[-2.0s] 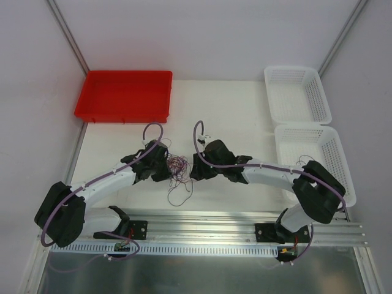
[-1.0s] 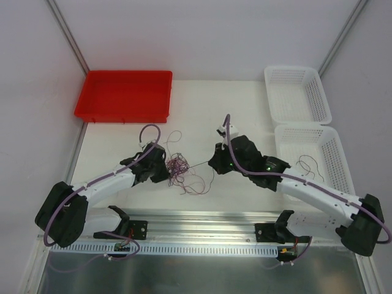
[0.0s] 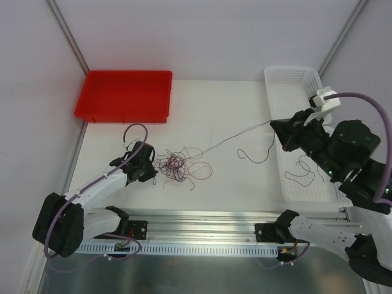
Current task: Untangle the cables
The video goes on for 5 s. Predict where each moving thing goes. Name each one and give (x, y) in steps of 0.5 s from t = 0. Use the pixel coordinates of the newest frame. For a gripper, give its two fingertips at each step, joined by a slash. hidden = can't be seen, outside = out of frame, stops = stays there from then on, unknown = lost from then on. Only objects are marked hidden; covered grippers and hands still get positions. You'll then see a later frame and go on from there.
tangle of red and dark cables: (181, 167) (173, 164) (173, 164) (173, 164) (173, 164) (173, 164) (173, 164) (174, 164) (183, 170) (192, 179) (192, 179)
thin purple cable: (248, 144) (283, 131) (288, 135) (306, 129) (318, 142) (306, 171) (301, 184) stops
thin purple cable: (173, 167) (164, 169) (164, 169) (164, 169) (164, 169) (164, 169) (164, 169) (164, 169) (175, 181) (186, 189) (187, 189)
thin purple cable: (176, 170) (167, 173) (167, 173) (167, 173) (167, 173) (167, 173) (167, 173) (167, 174) (180, 183) (191, 190) (192, 190)
thin dark brown cable: (171, 165) (162, 165) (162, 165) (162, 165) (162, 165) (162, 165) (162, 165) (162, 166) (173, 176) (186, 184) (187, 185)
robot's left gripper: (153, 175)/(154, 174) (147, 176)/(150, 175) (134, 155)/(155, 148) (109, 159)/(133, 154) (108, 161)/(133, 156) (112, 159)/(136, 156) (135, 164)/(156, 162) (155, 172)/(170, 167) (179, 180)/(180, 179) (189, 186)/(194, 186) (170, 178)/(186, 175)
robot's right gripper: (273, 121)/(273, 121) (300, 110)/(300, 110) (306, 112)/(306, 112) (347, 90)/(347, 90) (348, 111)/(348, 111) (300, 155)/(317, 165) (258, 141)/(278, 145) (215, 161)/(234, 158) (202, 167)/(219, 162) (199, 169)/(212, 165) (199, 172)/(207, 169)

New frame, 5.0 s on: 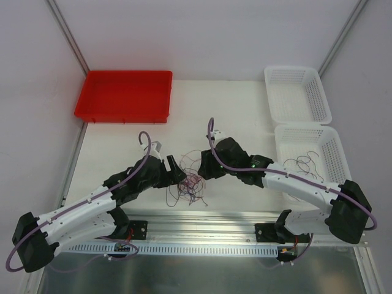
tangle of red and dark cables: (192, 179) (190, 181) (190, 181) (190, 181) (189, 181) (192, 182) (193, 180) (192, 173) (180, 170) (172, 170) (174, 172)
thin purple cable: (187, 189) (186, 189) (186, 189) (186, 189) (186, 187) (188, 187) (198, 178) (213, 163) (228, 154) (226, 163) (215, 182)
thin purple cable: (192, 190) (192, 190) (192, 190) (192, 190) (191, 189) (193, 191) (192, 189) (187, 184) (170, 179) (161, 179) (163, 181)
thin dark brown cable: (187, 185) (186, 185) (186, 185) (186, 185) (186, 184) (188, 186) (187, 183) (183, 178) (168, 173) (160, 174) (162, 175)
robot's left gripper: (170, 178)/(185, 175) (164, 187)/(179, 182) (164, 187)/(179, 183) (164, 187)/(179, 183) (167, 186)/(182, 182) (173, 182)/(188, 178) (183, 182)/(195, 179) (185, 176)/(188, 175) (164, 168)/(168, 166) (155, 168)/(163, 165) (155, 172)/(169, 168)
robot's right gripper: (199, 172)/(207, 169) (192, 178)/(195, 177) (191, 180)/(193, 179) (189, 179)/(191, 179) (192, 174)/(192, 174) (193, 168)/(193, 168) (194, 165)/(194, 165) (240, 136)/(240, 136) (288, 130)/(288, 130) (275, 142)/(275, 142) (237, 172)/(251, 170)

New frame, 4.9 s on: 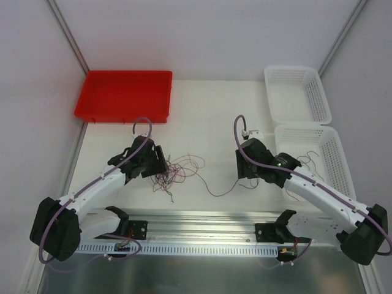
thin purple cable: (214, 183) (217, 182) (217, 182) (219, 180) (226, 170) (238, 170) (255, 167) (279, 152) (303, 137) (309, 148) (301, 176)
thin purple cable: (163, 181) (163, 182) (164, 182) (164, 180) (164, 177) (163, 174) stops
thin dark brown cable: (162, 175) (161, 176) (161, 176) (161, 175) (162, 171) (162, 168) stops
robot's left gripper: (156, 171)/(168, 168) (154, 172)/(171, 167) (154, 179)/(170, 174) (154, 179)/(169, 174) (156, 174)/(168, 170) (154, 173)/(166, 169) (147, 169)/(166, 162) (125, 159)/(149, 154) (109, 164)/(133, 157) (110, 163)/(134, 158) (114, 163)/(138, 158)
robot's right gripper: (240, 171)/(253, 169) (205, 175)/(216, 167) (190, 181)/(197, 176) (192, 172)/(192, 172) (215, 154)/(215, 154) (265, 138)/(265, 138) (256, 143)/(256, 143) (291, 104)/(291, 104) (345, 74)/(345, 74) (344, 124)/(344, 124) (313, 154)/(331, 171)

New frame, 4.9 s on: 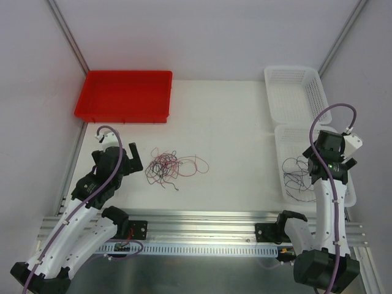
tangle of red and dark cables: (173, 166) (173, 166) (173, 166) (174, 167) (181, 169) (194, 174) (197, 175) (198, 175) (206, 170) (209, 168) (211, 167)
thin purple cable: (163, 173) (163, 173) (164, 173) (166, 174) (174, 177) (187, 182) (189, 182) (189, 182) (175, 161) (130, 139) (129, 139)
thin dark brown cable: (161, 167) (162, 167) (163, 167) (165, 168) (173, 171) (186, 175) (189, 175) (190, 175) (196, 168) (200, 168) (203, 168)
robot's left gripper: (113, 163)/(137, 158) (126, 164)/(150, 163) (137, 170)/(156, 170) (138, 171)/(156, 171) (143, 171)/(161, 171) (162, 176)/(177, 178) (172, 181)/(181, 183) (178, 184)/(179, 184) (155, 152)/(156, 152) (111, 126)/(112, 126) (120, 133)/(121, 132)
robot's right gripper: (316, 155)/(332, 170) (251, 144)/(271, 148) (185, 159)/(202, 154) (172, 166)/(182, 163) (189, 168)/(189, 168) (203, 176)/(203, 176) (206, 176)/(206, 176) (207, 175)/(207, 175) (215, 171)/(215, 171) (220, 169)/(220, 169) (222, 169)/(225, 169)

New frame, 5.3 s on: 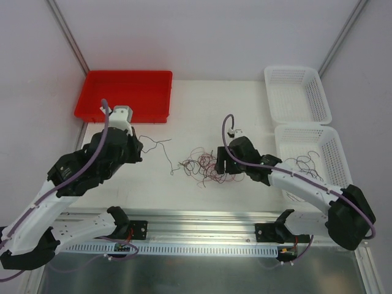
thin purple cable: (158, 152) (177, 175) (184, 183) (188, 184) (215, 160) (262, 152) (302, 166) (300, 175) stops
robot's left gripper: (141, 144)/(142, 144) (171, 164)/(171, 165) (181, 174)/(181, 174) (180, 176)/(181, 177) (167, 157)/(184, 170) (152, 144)/(175, 151) (155, 147)/(177, 154) (167, 154)/(187, 160) stops
robot's right gripper: (216, 167)/(230, 166) (206, 171)/(219, 162) (187, 180)/(196, 168) (188, 174)/(188, 174) (212, 149)/(212, 149) (296, 115)/(296, 115) (309, 155)/(321, 161) (265, 143)/(284, 147) (212, 155)/(222, 153) (204, 158)/(209, 160) (205, 162)/(205, 162)

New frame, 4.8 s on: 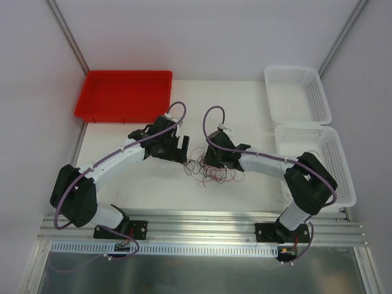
thin dark brown cable: (203, 168) (204, 164) (209, 153) (209, 157) (208, 160) (209, 159) (215, 140) (262, 133) (277, 119) (289, 102) (291, 97)
robot's left gripper: (167, 156)/(186, 160) (167, 156)/(186, 159) (169, 157)/(187, 160) (174, 151)/(189, 156) (194, 150)/(210, 154) (194, 154)/(211, 154) (182, 164)/(198, 161) (167, 167)/(184, 161) (158, 143)/(179, 138) (140, 145)/(163, 145) (142, 148)/(164, 151)
robot's right gripper: (204, 161)/(208, 162) (199, 148)/(199, 148) (215, 131)/(215, 131) (213, 142)/(213, 142) (204, 147)/(204, 147) (203, 145)/(203, 145) (230, 120)/(230, 120) (263, 105)/(263, 105) (276, 92)/(276, 92) (306, 73)/(306, 73) (292, 75)/(309, 81)

